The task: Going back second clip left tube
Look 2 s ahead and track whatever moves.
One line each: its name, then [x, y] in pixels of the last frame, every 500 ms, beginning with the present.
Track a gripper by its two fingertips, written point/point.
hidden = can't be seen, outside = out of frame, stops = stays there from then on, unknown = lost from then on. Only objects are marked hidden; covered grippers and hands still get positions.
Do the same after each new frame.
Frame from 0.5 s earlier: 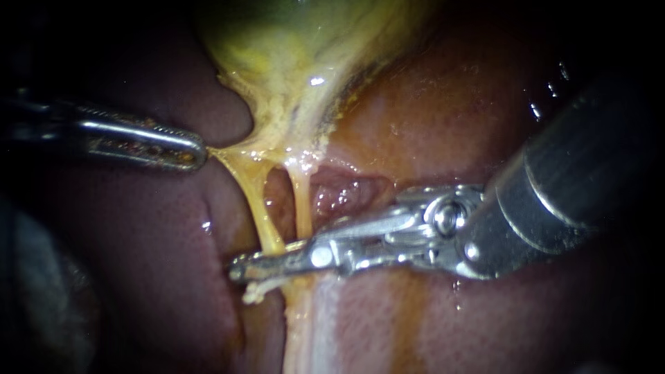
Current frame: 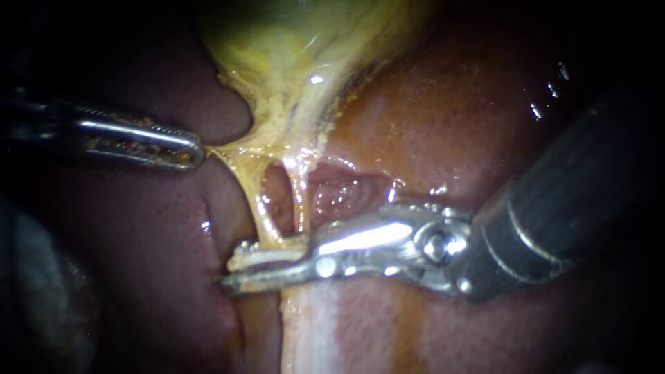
white surgical clip: [267, 253] [271, 247] [269, 249] [277, 253] [283, 256]
white surgical clip: [266, 273] [273, 265] [273, 264] [281, 269] [287, 272]
yellow tissue tube: [263, 222] [266, 217] [265, 217] [275, 220] [283, 222]
left gripper: [205, 148]/[203, 157] [205, 148]/[203, 157] [199, 149]/[197, 158] [218, 154]/[215, 164] [233, 159]/[230, 168]
right gripper: [233, 262]/[222, 284] [261, 204]/[236, 253] [325, 213]/[322, 283] [369, 192]/[367, 264] [403, 175]/[403, 248]

